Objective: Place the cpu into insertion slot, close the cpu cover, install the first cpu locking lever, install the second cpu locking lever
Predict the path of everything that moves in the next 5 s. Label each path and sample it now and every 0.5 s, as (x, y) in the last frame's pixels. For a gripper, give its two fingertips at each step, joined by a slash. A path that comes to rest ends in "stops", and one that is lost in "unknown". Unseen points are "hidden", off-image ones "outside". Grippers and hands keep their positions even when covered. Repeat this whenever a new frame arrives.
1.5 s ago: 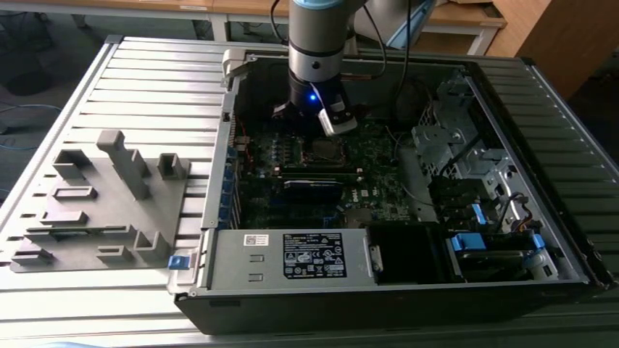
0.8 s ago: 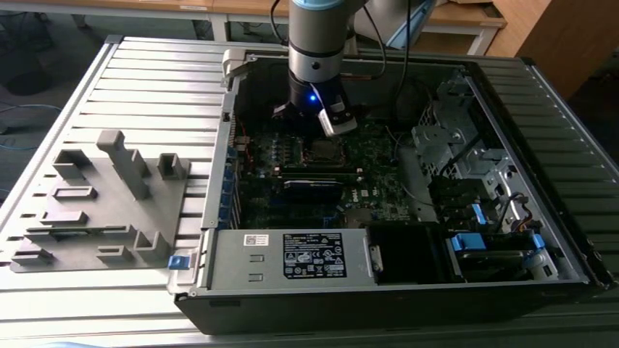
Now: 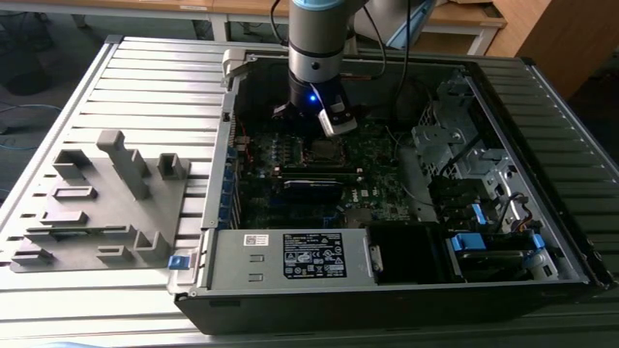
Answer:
gripper: (311, 146)/(311, 146) (311, 146)/(311, 146) (311, 145)/(311, 145) (311, 144)/(311, 144) (312, 142)/(311, 142) (312, 139)/(311, 139) (312, 139)/(312, 139) (314, 139)/(314, 139) (320, 139)/(319, 139) (326, 139)/(326, 139) (329, 139)/(328, 139)

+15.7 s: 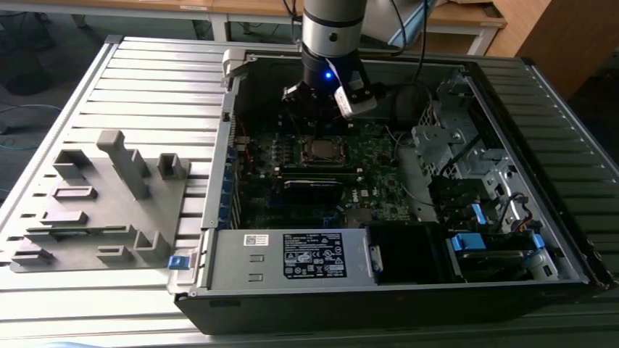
gripper: (321, 134)/(321, 134) (316, 135)/(316, 135) (316, 133)/(316, 133) (316, 133)/(315, 133) (309, 133)/(309, 133) (305, 133)/(304, 133) (304, 130)/(304, 130) (303, 127)/(303, 127) stops

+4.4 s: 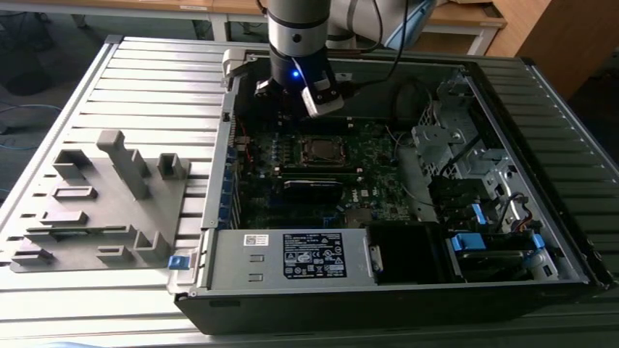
gripper: (299, 127)/(299, 127) (299, 127)/(299, 127) (299, 127)/(299, 127) (296, 127)/(296, 127) (296, 126)/(296, 126) (296, 124)/(295, 124) (290, 124)/(290, 124) (290, 121)/(290, 121) (287, 121)/(287, 121) stops

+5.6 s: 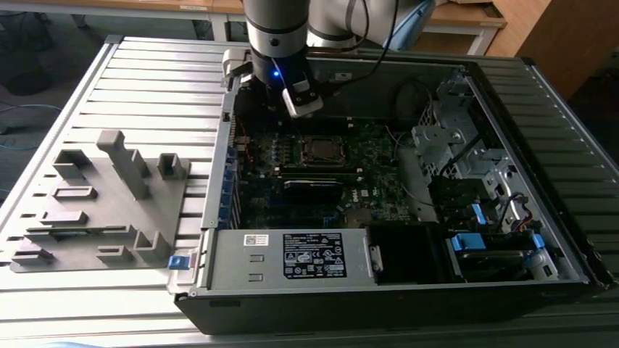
metal CPU locking lever: (293, 123) (293, 123) (294, 123) (296, 122) (302, 122) (311, 124) (318, 128) stops
gripper: (285, 117)/(285, 117) (285, 115)/(285, 115) (286, 115)/(285, 115) (291, 115)/(291, 115) (299, 115)/(298, 115) (307, 115)/(306, 115) stops

